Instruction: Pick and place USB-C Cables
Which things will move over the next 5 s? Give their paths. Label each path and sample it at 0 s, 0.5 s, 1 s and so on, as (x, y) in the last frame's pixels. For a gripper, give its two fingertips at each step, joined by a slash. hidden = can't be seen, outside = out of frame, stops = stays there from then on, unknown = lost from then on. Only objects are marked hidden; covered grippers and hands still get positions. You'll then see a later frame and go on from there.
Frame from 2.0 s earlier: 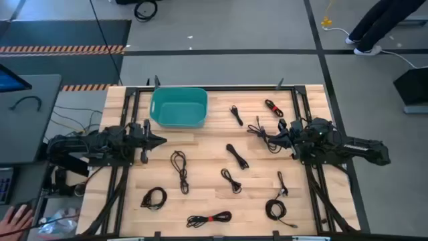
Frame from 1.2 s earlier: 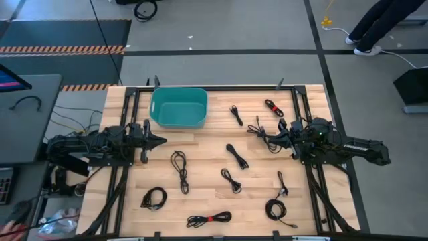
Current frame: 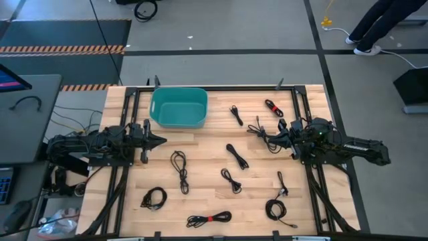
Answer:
robot's left gripper: (167, 140)/(167, 141) (167, 138)/(167, 139) (159, 126)/(158, 126) (153, 121)/(153, 122) (150, 114)/(150, 119) (148, 102)/(150, 110) stops
robot's right gripper: (268, 140)/(268, 140) (268, 140)/(268, 140) (286, 128)/(286, 127) (293, 114)/(292, 112) (284, 97)/(284, 92) (282, 102)/(287, 98) (272, 104)/(278, 98) (270, 102)/(276, 97) (268, 107)/(274, 102) (270, 112)/(276, 108) (274, 114)/(274, 114)

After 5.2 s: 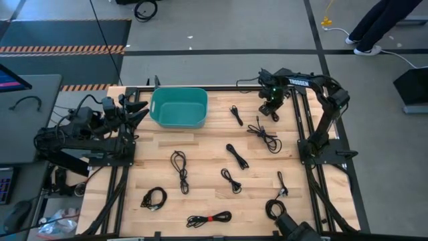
black cable bundle with red tie: (272, 111) (251, 98) (234, 97) (225, 114) (210, 122) (200, 124) (199, 119) (197, 118) stops
robot's left gripper: (149, 103)/(150, 110) (161, 105)/(162, 112) (176, 109)/(176, 118) (180, 108)/(181, 119) (186, 116)/(183, 126) (192, 121)/(188, 131) (194, 120)/(190, 130) (195, 121)/(190, 132) (197, 114)/(194, 125) (204, 108)/(202, 117) (204, 111)/(203, 114)
robot's right gripper: (271, 113)/(272, 113) (240, 91)/(241, 90) (240, 96)/(240, 95) (226, 117)/(225, 116) (205, 131)/(205, 130) (201, 126)/(201, 124) (200, 120)/(200, 119) (196, 123)/(195, 122) stops

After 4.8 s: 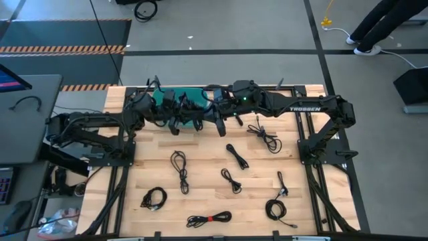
black cable bundle with red tie: (196, 114) (195, 116) (190, 114) (175, 109) (156, 92) (162, 93) (172, 102) (175, 110) (179, 110) (182, 111) (185, 113)
robot's left gripper: (204, 111)/(204, 113) (203, 110)/(202, 113) (199, 110)/(199, 112) (188, 110)/(189, 112) (165, 84)/(167, 86) (169, 87)/(171, 87) (183, 102)/(185, 104) (182, 112)/(181, 114) (185, 110)/(185, 112) (188, 112)/(187, 114) (190, 116)/(190, 117)
robot's right gripper: (196, 119)/(196, 118) (199, 128)/(196, 120) (211, 124)/(206, 113) (236, 107)/(229, 94) (244, 105)/(237, 93) (242, 104)/(236, 91) (244, 109)/(237, 97) (245, 112)/(238, 101) stops

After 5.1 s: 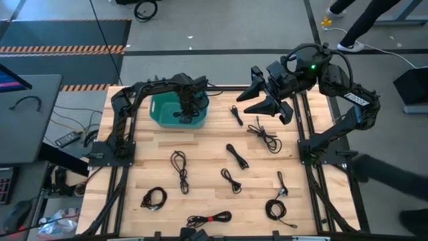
black cable bundle with red tie: (185, 114) (186, 116) (187, 119) (189, 118) (187, 122) stops
robot's left gripper: (191, 116)/(190, 118) (191, 119)/(190, 121) (191, 120)/(190, 124) (191, 118)/(191, 121) (190, 123)/(190, 126) (190, 120)/(190, 127) (191, 106)/(193, 112) (197, 97)/(198, 104) (180, 109)/(186, 118) (171, 150)/(182, 154) (179, 176)/(189, 176)
robot's right gripper: (245, 111)/(238, 100) (245, 111)/(238, 101) (246, 112)/(238, 102) (247, 114)/(239, 103) (248, 115)/(240, 105) (249, 115)/(240, 105) (245, 116)/(239, 106) (250, 121)/(251, 112) (253, 116)/(253, 107) stops

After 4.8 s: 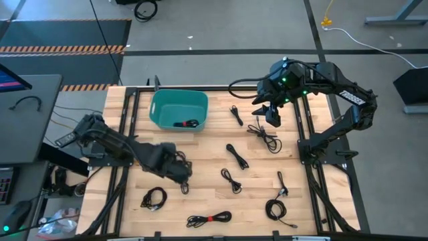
long looped black cable: (181, 171) (181, 171) (181, 171) (183, 171) (192, 165) (199, 126) (188, 89) (186, 84) (185, 83) (184, 88) (184, 97)
robot's left gripper: (169, 169)/(180, 170) (175, 180)/(184, 179) (177, 182)/(186, 181) (184, 180)/(191, 180) (190, 178)/(193, 178) (186, 128)/(187, 131) (174, 93)/(175, 96) (177, 90)/(177, 92) (176, 90)/(177, 91) (156, 112)/(156, 114) (162, 109)/(162, 111)
robot's right gripper: (252, 115)/(253, 105) (252, 115)/(252, 105) (252, 115)/(252, 105) (252, 117)/(251, 107) (252, 117)/(251, 107) (251, 116)/(250, 107) (245, 111)/(245, 102) (240, 106)/(241, 98) (241, 108)/(241, 99) (241, 104)/(242, 96) (238, 99)/(239, 90)

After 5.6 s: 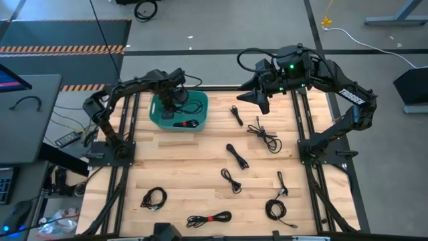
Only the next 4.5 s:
robot's left gripper: (174, 108)/(174, 110) (178, 108)/(177, 110) (177, 109)/(177, 111) (177, 105)/(177, 111) (178, 96)/(180, 103) (164, 90)/(167, 97) (166, 92)/(169, 99) (168, 95)/(170, 103) stops
robot's right gripper: (237, 98)/(238, 90) (236, 96)/(237, 89) (236, 96)/(237, 89) (236, 96)/(237, 89) (236, 97)/(237, 88) (243, 107)/(245, 99) (253, 114)/(257, 106) (261, 127)/(267, 121) (260, 139)/(267, 133) (261, 140)/(264, 138)

